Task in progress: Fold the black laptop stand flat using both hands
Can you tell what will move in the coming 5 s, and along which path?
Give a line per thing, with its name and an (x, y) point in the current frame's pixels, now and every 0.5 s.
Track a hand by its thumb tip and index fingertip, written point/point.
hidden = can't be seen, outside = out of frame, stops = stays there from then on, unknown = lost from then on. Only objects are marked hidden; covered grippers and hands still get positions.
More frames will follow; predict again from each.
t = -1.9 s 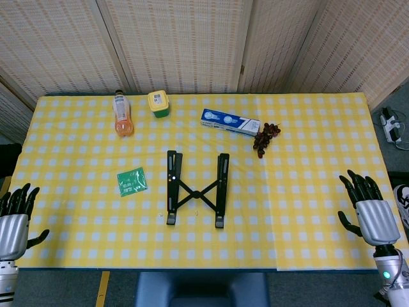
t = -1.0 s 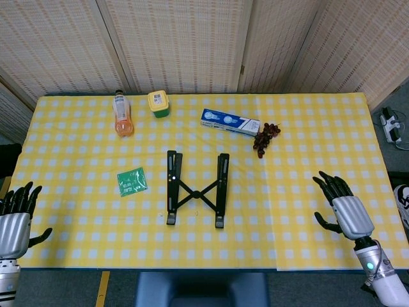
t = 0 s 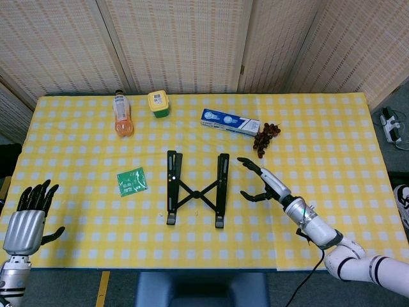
black laptop stand: (197, 188) (193, 189) (184, 195) (185, 201) (183, 202) (182, 203) (184, 207) (184, 209) (184, 209) (189, 205) (190, 206)
left robot hand: (64, 228)/(58, 185) (74, 228)/(72, 185) (97, 229)/(100, 187) (126, 232)/(132, 189) (128, 233)/(135, 191) (128, 233)/(133, 191) (128, 233)/(133, 191) (136, 235)/(143, 193) (150, 231)/(158, 189) (157, 219)/(162, 179) (156, 224)/(162, 200)
right robot hand: (241, 191)/(242, 164) (226, 188)/(221, 161) (217, 199)/(204, 177) (221, 233)/(203, 209) (217, 235)/(199, 212) (214, 235)/(197, 217) (216, 232)/(198, 216) (218, 231)/(199, 212) (219, 235)/(200, 211) (220, 245)/(199, 220) (221, 243)/(200, 217)

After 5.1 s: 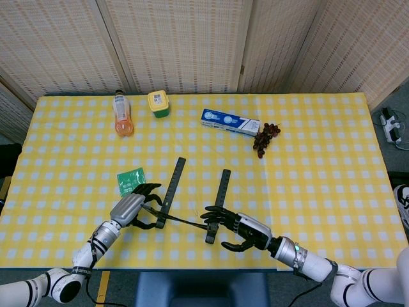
left robot hand: (156, 224)/(162, 204) (158, 219)/(160, 207) (159, 219)/(161, 210) (159, 219)/(160, 211) (158, 220)/(160, 212) (147, 220)/(152, 194) (138, 218)/(142, 186) (136, 211)/(142, 178) (141, 190)/(153, 160) (152, 179)/(169, 146) (165, 181)/(182, 150)
right robot hand: (222, 243)/(201, 216) (222, 240)/(202, 214) (222, 239)/(203, 213) (222, 239)/(203, 213) (223, 238)/(204, 211) (218, 231)/(202, 203) (221, 213)/(214, 186) (247, 189)/(251, 160) (252, 201)/(248, 181) (240, 218)/(235, 210) (236, 219)/(231, 212)

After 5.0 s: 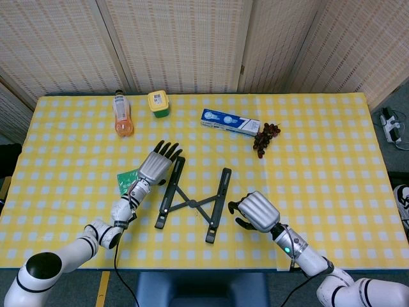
left robot hand: (165, 181)/(182, 150) (169, 184)/(185, 153) (171, 187)/(187, 155) (171, 189)/(185, 157) (173, 192)/(187, 162) (178, 199)/(192, 167) (177, 200)/(193, 167) (159, 191)/(170, 155) (148, 191)/(156, 154) (144, 191)/(151, 155) (143, 191)/(149, 154)
right robot hand: (236, 219)/(231, 212) (238, 216)/(234, 209) (235, 218)/(228, 209) (229, 219)/(220, 207) (222, 219)/(210, 207) (214, 219)/(202, 207) (209, 220)/(194, 208) (203, 222)/(182, 210) (197, 224)/(178, 217) (197, 226)/(177, 218) (196, 227)/(172, 218)

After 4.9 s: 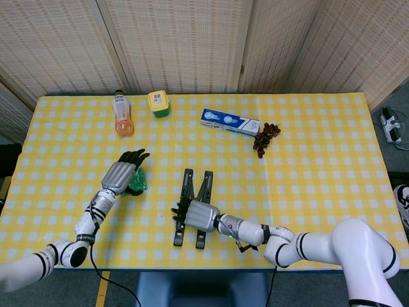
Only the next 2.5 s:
left robot hand: (143, 191)/(150, 154) (141, 191)/(147, 154) (140, 190)/(146, 153) (135, 186)/(141, 148) (95, 182)/(91, 141) (61, 209)/(49, 168)
right robot hand: (197, 227)/(173, 218) (195, 226)/(171, 217) (194, 224)/(175, 214) (193, 218)/(173, 204) (254, 196)/(236, 163) (321, 209)/(322, 168)

